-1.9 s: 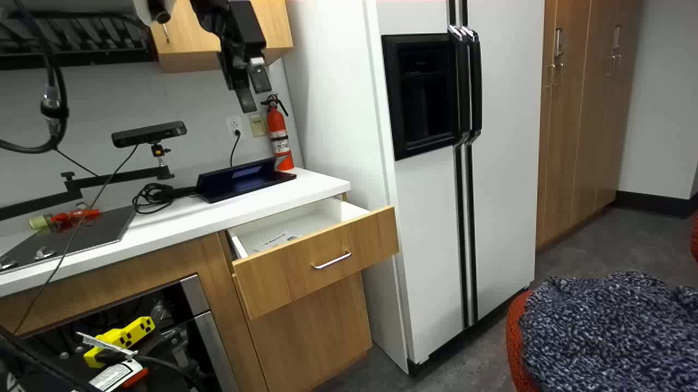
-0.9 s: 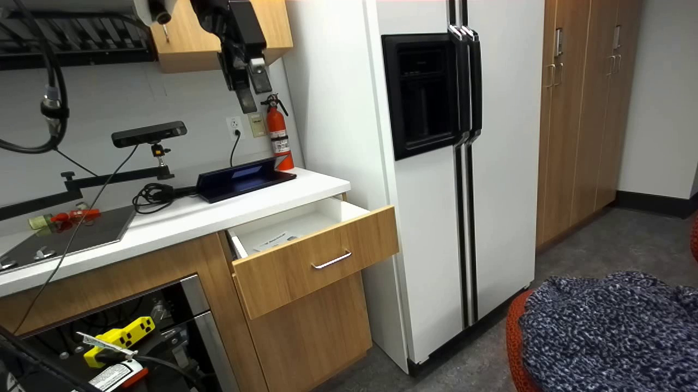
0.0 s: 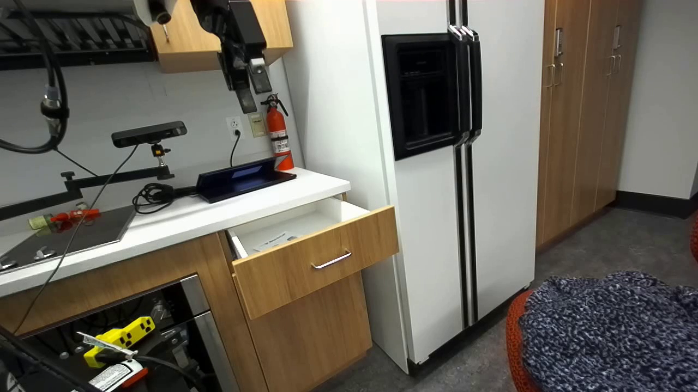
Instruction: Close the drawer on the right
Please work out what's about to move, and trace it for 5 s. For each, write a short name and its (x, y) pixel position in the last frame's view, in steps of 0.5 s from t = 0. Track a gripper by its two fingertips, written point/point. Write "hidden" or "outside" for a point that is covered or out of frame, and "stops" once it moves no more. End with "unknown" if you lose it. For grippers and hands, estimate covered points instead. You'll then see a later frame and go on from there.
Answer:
gripper: (265, 91)/(253, 111) (265, 91)/(253, 111) (265, 92)/(253, 111) (270, 92)/(257, 110) (273, 94)/(258, 111) (271, 99)/(256, 114) (278, 100)/(262, 111) (293, 104)/(274, 114) (304, 131)/(284, 137) (321, 198)/(300, 194) (325, 206)/(304, 200)

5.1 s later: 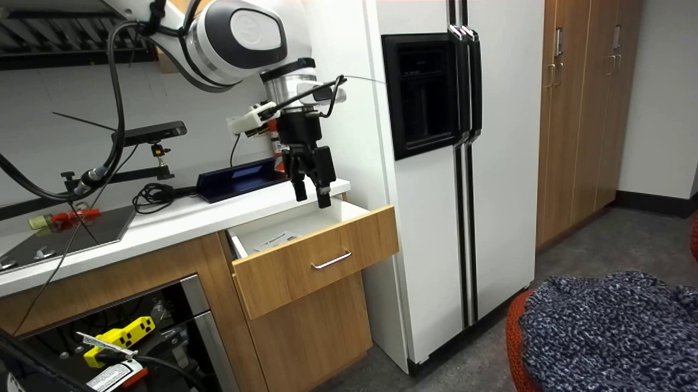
wooden drawer with metal handle: (312, 253) (312, 253) (312, 253) (312, 253) (312, 253) (312, 252) (309, 251) (304, 247) (297, 241) stops
gripper: (325, 207)/(303, 201) (324, 245)/(301, 236) (334, 269)/(313, 259) (333, 266)/(326, 262) (321, 262)/(321, 262) (319, 259)/(319, 259) (316, 253)/(316, 253) (306, 243)/(306, 243) (290, 231)/(289, 231) (276, 227)/(275, 227) (276, 230)/(276, 230)

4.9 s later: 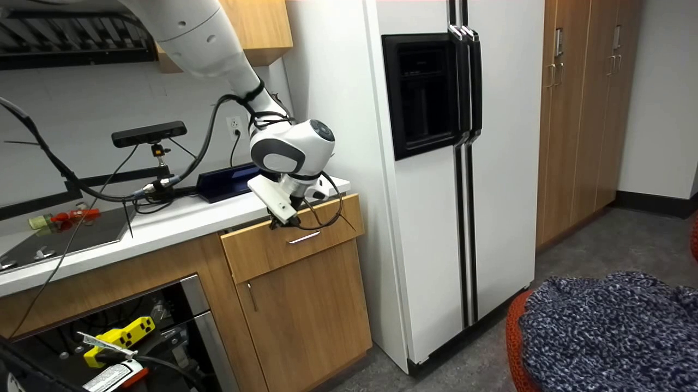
gripper: (274, 228)/(273, 228) (275, 232)/(275, 232) (268, 233)/(268, 233) (258, 230)/(258, 230) (247, 226)/(247, 226) (252, 226)/(252, 226) (263, 215)/(263, 215) (261, 182)/(260, 182) (256, 163)/(255, 163) (253, 156)/(233, 152) (236, 138)/(201, 132)

